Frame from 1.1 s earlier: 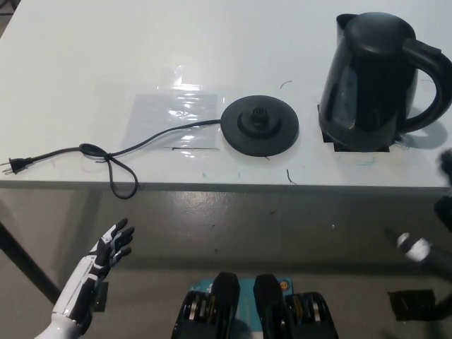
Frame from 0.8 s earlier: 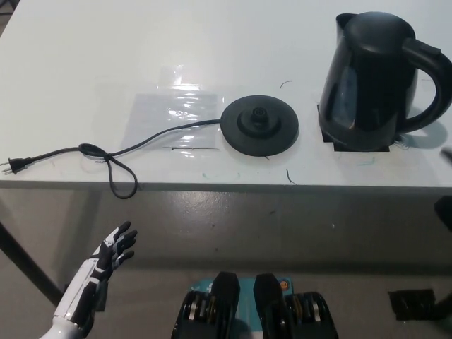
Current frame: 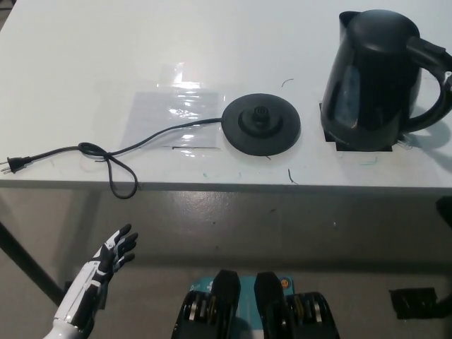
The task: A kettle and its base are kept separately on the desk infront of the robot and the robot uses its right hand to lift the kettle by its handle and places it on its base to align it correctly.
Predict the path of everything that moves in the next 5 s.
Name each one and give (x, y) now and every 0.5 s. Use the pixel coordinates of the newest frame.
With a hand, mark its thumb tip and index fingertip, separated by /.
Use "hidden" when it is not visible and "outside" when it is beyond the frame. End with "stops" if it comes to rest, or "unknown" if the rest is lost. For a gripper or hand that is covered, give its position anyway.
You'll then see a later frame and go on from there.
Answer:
black electric kettle: (379, 82) (379, 82) (379, 82) (388, 91) (396, 99) (391, 80) (368, 34) (302, 43) (269, 54) (265, 64) (267, 64)
left robot hand: (111, 251)/(130, 225) (110, 247)/(130, 222) (109, 245)/(129, 220) (109, 242)/(129, 217) (109, 241)/(131, 216) (110, 240)/(130, 215) (110, 238)/(131, 212) (111, 238)/(131, 212) stops
right robot hand: (432, 71)/(451, 39) (404, 91)/(446, 44) (405, 103)/(435, 51) (434, 78)/(449, 57) (449, 74)/(451, 59) (448, 50)/(451, 36) (429, 0)/(439, 0) (358, 1)/(368, 0) (319, 7)/(329, 0) (311, 17)/(321, 0) (311, 18)/(321, 0)

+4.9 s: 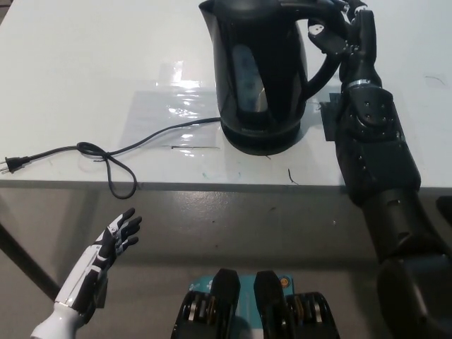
black electric kettle: (267, 63) (266, 67) (266, 68) (268, 69) (271, 71) (272, 76) (270, 79) stops
right robot hand: (311, 17)/(321, 0) (309, 23)/(319, 0) (309, 24)/(320, 1) (312, 28)/(322, 6) (317, 35)/(326, 11) (321, 45)/(328, 22) (309, 67)/(334, 35) (297, 61)/(334, 11) (311, 41)/(349, 0) (335, 35)/(378, 0) (384, 26)/(434, 0)

